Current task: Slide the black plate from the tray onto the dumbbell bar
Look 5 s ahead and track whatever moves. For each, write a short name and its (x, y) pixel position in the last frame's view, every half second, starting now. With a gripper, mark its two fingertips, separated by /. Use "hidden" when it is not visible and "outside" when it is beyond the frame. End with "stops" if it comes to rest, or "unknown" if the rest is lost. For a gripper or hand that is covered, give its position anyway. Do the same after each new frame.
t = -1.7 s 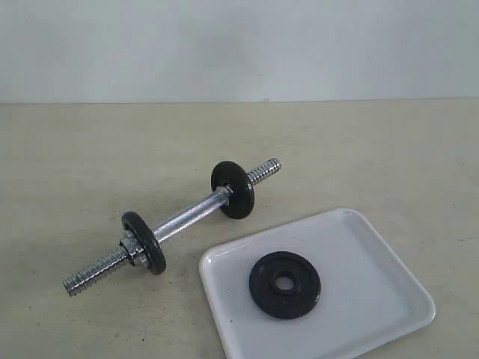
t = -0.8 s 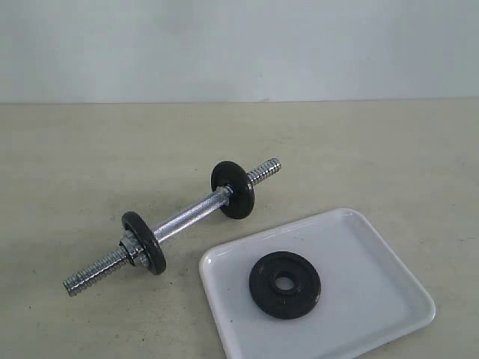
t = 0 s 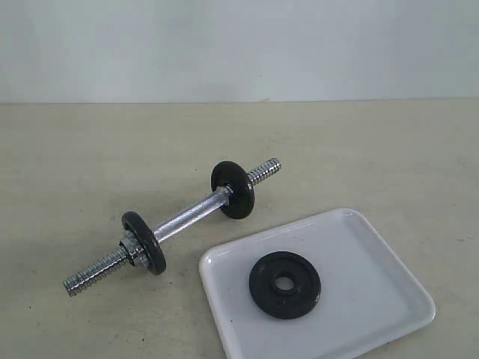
robot's left gripper: outside outside outside outside outside outside outside (79, 159)/(81, 157) outside outside (40, 171)/(44, 172)

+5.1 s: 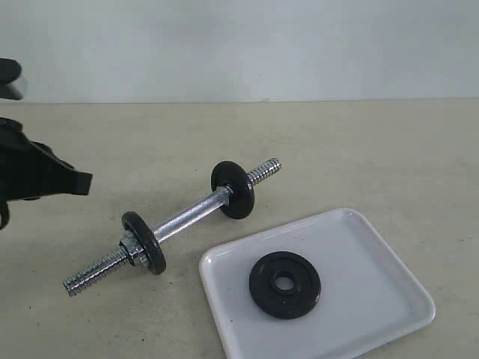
chrome dumbbell bar with black weights: (182, 221) (182, 221) (182, 221) (181, 220) (180, 218) (175, 220) (158, 237) (129, 261) (103, 262) (86, 257) (71, 261)
robot's left gripper: (66, 172)/(69, 173) (159, 189)/(163, 192) (167, 187)/(205, 213) (181, 198)/(216, 223) (194, 211)/(215, 227) (197, 223)/(208, 233) (188, 225)/(199, 236) (144, 258)/(154, 272) (122, 245)/(135, 259) (84, 259)/(99, 272) (72, 251)/(87, 265)
robot's right gripper: outside outside (468, 287)/(469, 285) stops

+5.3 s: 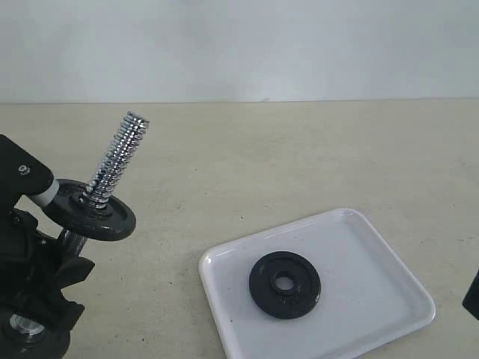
chrome dumbbell bar with black weights: (61, 263) (63, 263) (62, 262) (58, 268) (55, 274) (52, 279) stops
robot's left gripper: (71, 251)/(87, 265) (72, 250)/(88, 264) (72, 249)/(89, 263) (59, 270)/(75, 284) stops
robot's right gripper: (467, 282)/(468, 281) (477, 263)/outside outside (401, 212)/(439, 193) (383, 257)/(413, 226) (371, 347)/(380, 290) (360, 198)/(398, 179) (389, 281)/(420, 252) (295, 285)/(341, 260) (249, 280)/(322, 260) (250, 300)/(317, 276)

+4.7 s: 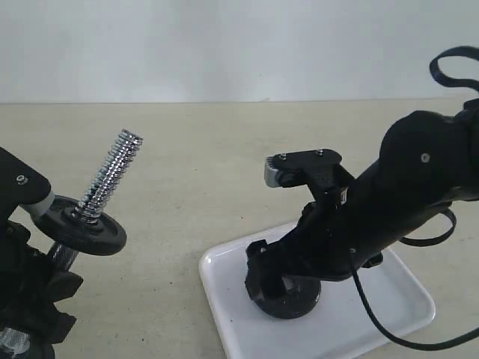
black weight plate: (284, 285) (284, 285) (284, 285) (284, 285) (282, 288) (278, 293) stops
robot's right gripper: (249, 290)/(319, 267) (247, 301)/(312, 275) (249, 306)/(310, 274) (252, 309)/(307, 270) (244, 329)/(296, 278) (257, 337)/(314, 288) (256, 338)/(314, 291) (254, 338)/(311, 291) (251, 335)/(310, 291) (250, 334)/(308, 291) (251, 327)/(303, 291)

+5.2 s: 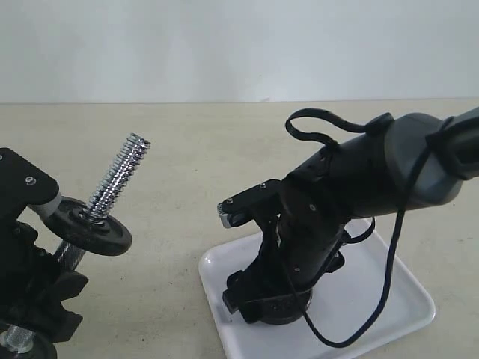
chrome dumbbell bar with black weights: (58, 276) (58, 276) (58, 276) (58, 276) (58, 276) (57, 277) (54, 281) (52, 284) (53, 288) (56, 296) (58, 302)
black weight plate: (276, 290) (266, 280) (279, 295) (285, 297) (283, 277) (282, 253) (284, 224) (284, 198) (268, 203) (241, 203) (219, 203)
robot's left gripper: (64, 269)/(80, 283) (64, 269)/(80, 283) (64, 269)/(80, 283) (64, 269)/(80, 282) (64, 269)/(80, 282) (64, 269)/(80, 283) (67, 270)/(82, 286) (62, 273)/(73, 293) (65, 274)/(72, 296) (76, 285)/(82, 307) (86, 290)/(91, 314)
robot's right gripper: (249, 326)/(302, 290) (239, 314)/(291, 279) (245, 317)/(299, 283) (253, 326)/(311, 294) (246, 297)/(305, 266) (242, 267)/(305, 239) (241, 221)/(311, 198) (243, 206)/(317, 189) (220, 214)/(295, 200) (181, 201)/(259, 196) (171, 203)/(251, 202)

